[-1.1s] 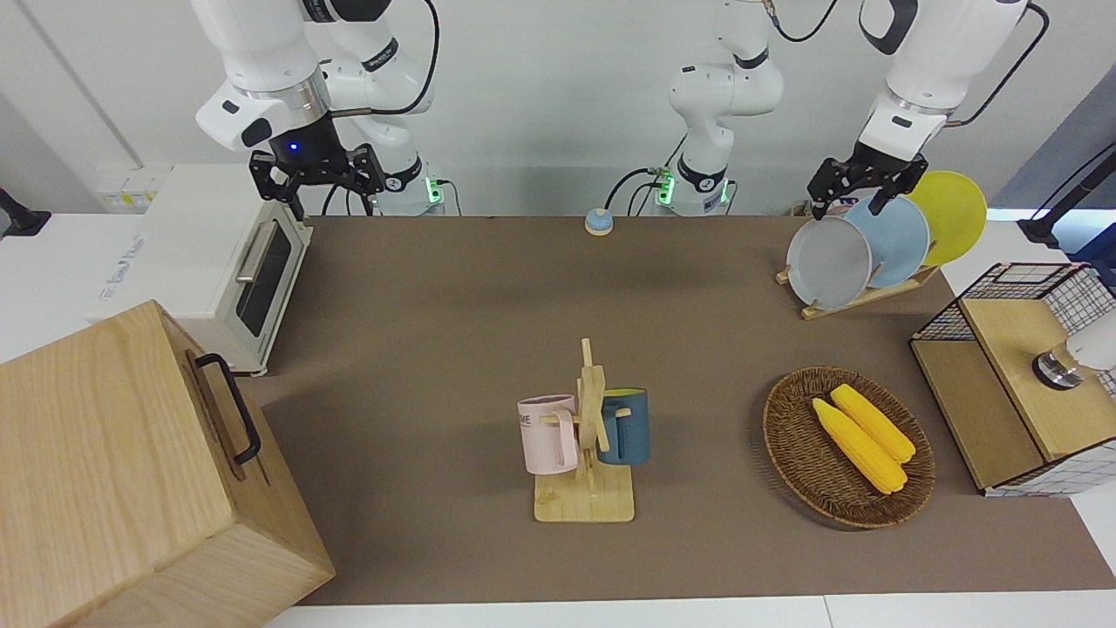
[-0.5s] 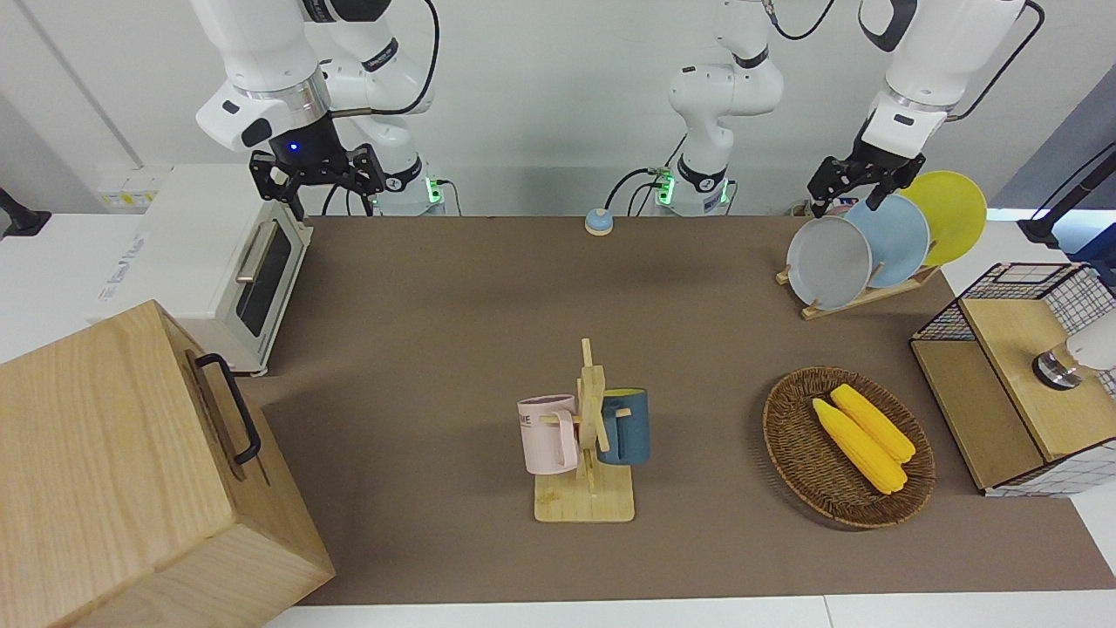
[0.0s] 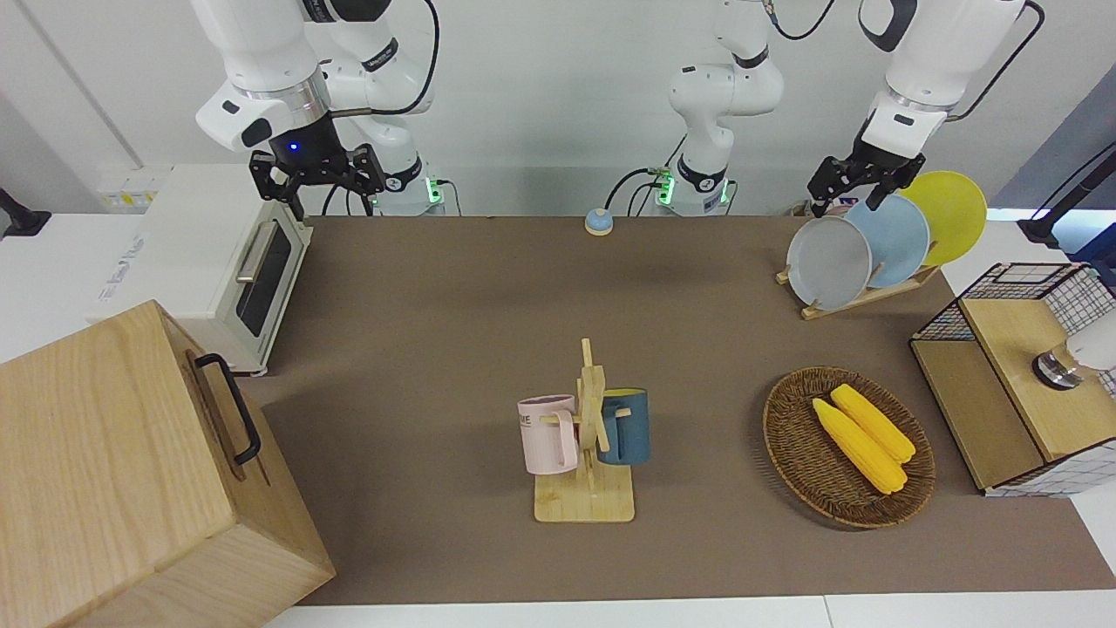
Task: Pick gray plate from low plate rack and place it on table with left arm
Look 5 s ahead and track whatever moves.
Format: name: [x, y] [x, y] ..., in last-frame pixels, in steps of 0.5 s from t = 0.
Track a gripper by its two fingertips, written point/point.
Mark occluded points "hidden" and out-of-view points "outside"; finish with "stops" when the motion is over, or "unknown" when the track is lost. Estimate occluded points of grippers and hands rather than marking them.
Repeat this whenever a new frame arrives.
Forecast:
gray plate: [828, 262] [828, 262] [828, 262] [828, 262] [828, 262] [828, 262] [828, 262] [828, 259] [831, 255] [829, 236] [790, 241]
robot's left gripper: [817, 214]/[867, 207] [833, 213]/[886, 205] [840, 234]/[893, 226] [859, 244]/[911, 236] [843, 246]/[891, 240] [845, 246]/[874, 242] [855, 244]/[864, 243] [860, 243]/[864, 242] [874, 224]/[879, 223] [846, 213]/[850, 212] [789, 219]/[792, 218]

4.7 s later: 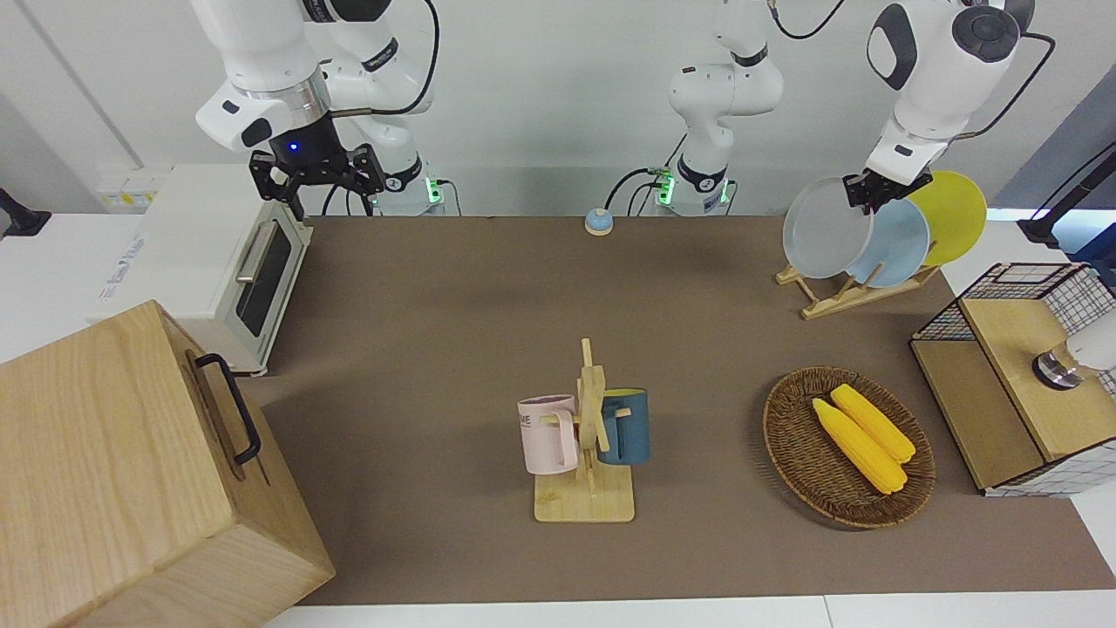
gray plate: [828, 229] [772, 247] [715, 265] [692, 267] [684, 268] [684, 276] [684, 290] stops
robot's left gripper: [819, 216]/[824, 215] [782, 227]/[786, 226] [750, 253]/[754, 252] [723, 257]/[727, 257] [717, 257]/[720, 257] [709, 257]/[721, 256] [705, 259]/[725, 257] [720, 261]/[762, 255] [770, 250]/[814, 241] [790, 234]/[836, 225] [794, 214]/[846, 208]

